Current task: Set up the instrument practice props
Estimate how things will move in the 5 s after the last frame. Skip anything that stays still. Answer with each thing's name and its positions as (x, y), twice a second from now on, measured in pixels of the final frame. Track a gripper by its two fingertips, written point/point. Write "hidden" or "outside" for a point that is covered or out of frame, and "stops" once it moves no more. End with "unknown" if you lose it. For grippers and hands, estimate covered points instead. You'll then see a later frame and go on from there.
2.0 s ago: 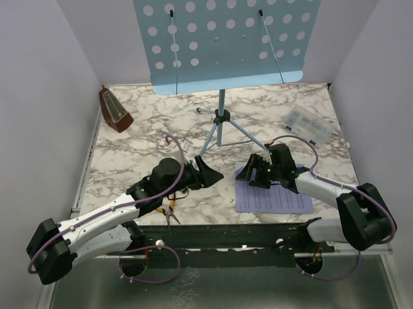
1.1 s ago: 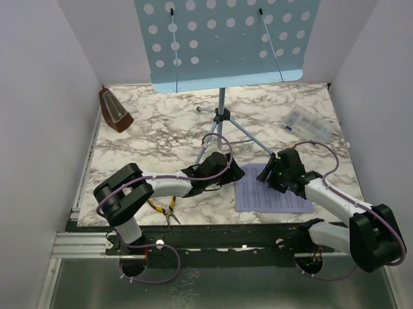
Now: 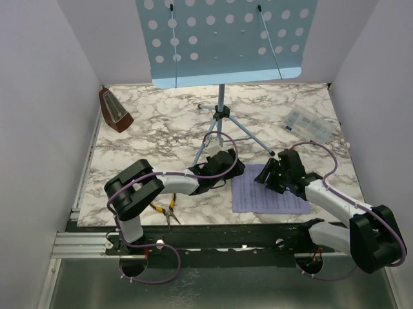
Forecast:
purple music sheet: (270, 189) (270, 189) (268, 189) (264, 174) (258, 160) (255, 148) (260, 141) (269, 137) (271, 140) (265, 142) (262, 150)
robot's left gripper: (230, 169)/(243, 166) (239, 171)/(248, 169) (242, 172)/(245, 172) (248, 158)/(248, 158) (243, 145)/(243, 145) (232, 133)/(232, 133) (238, 129)/(238, 129) (235, 135)/(235, 135) (229, 134)/(229, 134) (225, 136)/(225, 136) (185, 159)/(192, 156)
robot's right gripper: (256, 179)/(267, 186) (256, 180)/(266, 186) (254, 181)/(264, 186) (257, 165)/(272, 171) (264, 167)/(271, 177) (256, 169)/(253, 183) (266, 153)/(254, 165) (283, 147)/(271, 149) (284, 143)/(274, 148) (279, 135)/(278, 135) (273, 147)/(273, 147)

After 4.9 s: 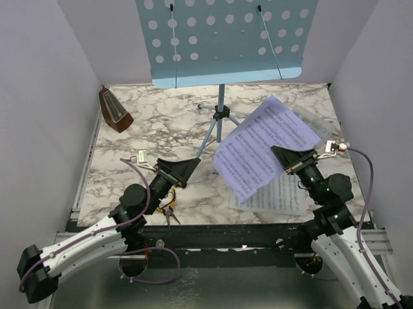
purple music sheet: (265, 147) (251, 166) (245, 180) (238, 159) (228, 137) (228, 135) (231, 110) (237, 63) (238, 29) (232, 26) (228, 25)
robot's left gripper: (194, 161)/(199, 158) (201, 156)/(216, 163) (217, 170)/(221, 187) (218, 154)/(218, 154) (209, 140)/(209, 140) (207, 141)/(207, 141) (199, 116)/(219, 122) (177, 89)/(201, 91) (168, 72)/(191, 73) (169, 54)/(187, 51) (176, 45)/(183, 44)
robot's right gripper: (273, 146)/(273, 146) (257, 161)/(257, 161) (258, 179)/(258, 179) (253, 165)/(251, 154) (246, 152)/(243, 144) (245, 147)/(243, 142) (250, 109)/(250, 109) (255, 46)/(255, 46) (252, 22)/(252, 22) (247, 21)/(247, 21) (245, 18)/(245, 18)

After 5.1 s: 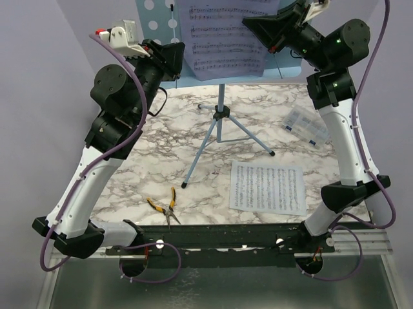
purple music sheet: (227, 24) (226, 22) (208, 25) (190, 28) (182, 28) stops
white music sheet: (268, 188) (268, 188) (268, 188) (268, 188) (268, 188) (268, 188) (268, 188) (268, 188) (268, 188) (263, 184) (240, 184)
robot's left gripper: (178, 43)/(182, 42) (180, 41)/(180, 41) (181, 48)/(181, 48) (182, 49)/(182, 49) (181, 50)/(181, 50) (166, 50)/(183, 55) (144, 92)/(167, 99) (166, 150)/(184, 149) (207, 187)/(224, 185) (211, 180)/(231, 179) (204, 177)/(222, 175)
robot's right gripper: (244, 18)/(244, 18) (244, 15)/(244, 15) (241, 11)/(241, 11) (209, 24)/(209, 24) (199, 26)/(199, 26) (198, 27)/(201, 21) (224, 58)/(239, 38) (235, 172)/(248, 165) (257, 168)/(275, 176) (251, 174)/(268, 181) (231, 177)/(244, 178)

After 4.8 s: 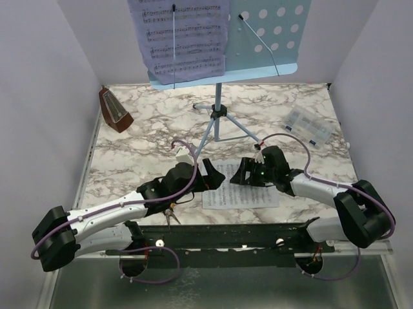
white music sheet: (240, 184) (240, 184) (240, 184) (241, 183) (243, 182) (238, 170) (225, 151) (217, 146) (219, 145) (224, 149) (251, 169)
robot's left gripper: (205, 178)/(224, 176) (202, 184)/(221, 181) (201, 188)/(220, 182) (207, 184)/(223, 175) (212, 182)/(220, 177) (218, 169)/(218, 169) (211, 145)/(211, 145) (205, 138)/(205, 138) (207, 140)/(207, 140) (206, 146)/(206, 146) (180, 159)/(191, 157)
robot's right gripper: (231, 180)/(244, 181) (244, 172)/(261, 176) (247, 176)/(265, 182) (244, 176)/(262, 181) (242, 177)/(259, 182) (244, 167)/(261, 171) (236, 170)/(241, 179) (245, 166)/(238, 184) (250, 154)/(241, 170) (247, 159)/(246, 160) (257, 166)/(257, 166)

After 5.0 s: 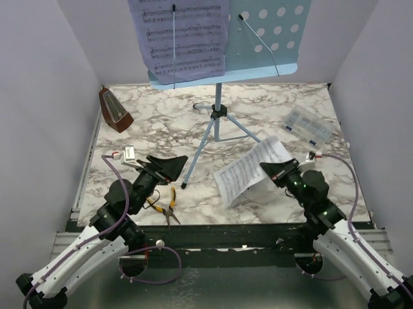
white music sheet: (254, 171) (240, 149) (242, 181) (234, 175) (221, 135) (213, 105) (211, 79) (225, 55) (236, 37) (260, 26) (270, 23)
robot's left gripper: (176, 159)/(187, 157) (205, 156)/(220, 162) (205, 161)/(211, 181) (216, 174)/(215, 179) (202, 129)/(202, 129) (203, 100)/(203, 100) (195, 84)/(195, 84) (207, 53)/(207, 53) (214, 26)/(214, 26) (243, 15)/(243, 15) (251, 13)/(251, 13)
robot's right gripper: (261, 163)/(261, 163) (238, 161)/(238, 161) (260, 188)/(260, 188) (257, 179)/(257, 178) (262, 102)/(276, 95) (263, 45)/(276, 39) (260, 34)/(260, 34) (262, 36)/(262, 36) stops

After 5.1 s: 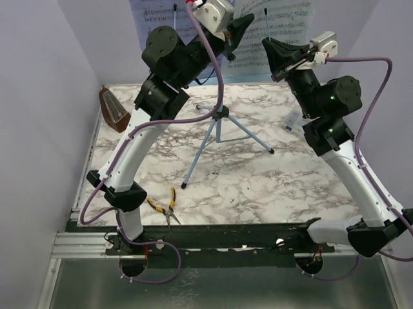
robot's left gripper: (251, 13)/(251, 13) (253, 12)/(253, 12) (248, 7)/(259, 17) (218, 13)/(249, 33) (171, 66)/(197, 84) (170, 146)/(191, 148) (182, 169)/(201, 165) (188, 163)/(206, 159) (191, 158)/(208, 156) (199, 157)/(213, 155) (204, 155)/(217, 153)
robot's right gripper: (264, 38)/(264, 38) (267, 38)/(267, 38) (265, 39)/(272, 35) (267, 50)/(284, 42) (280, 112)/(300, 103) (251, 155)/(266, 157) (254, 144)/(263, 150) (258, 143)/(265, 150) (257, 131)/(267, 134) (259, 126)/(270, 132) (258, 145)/(265, 154)

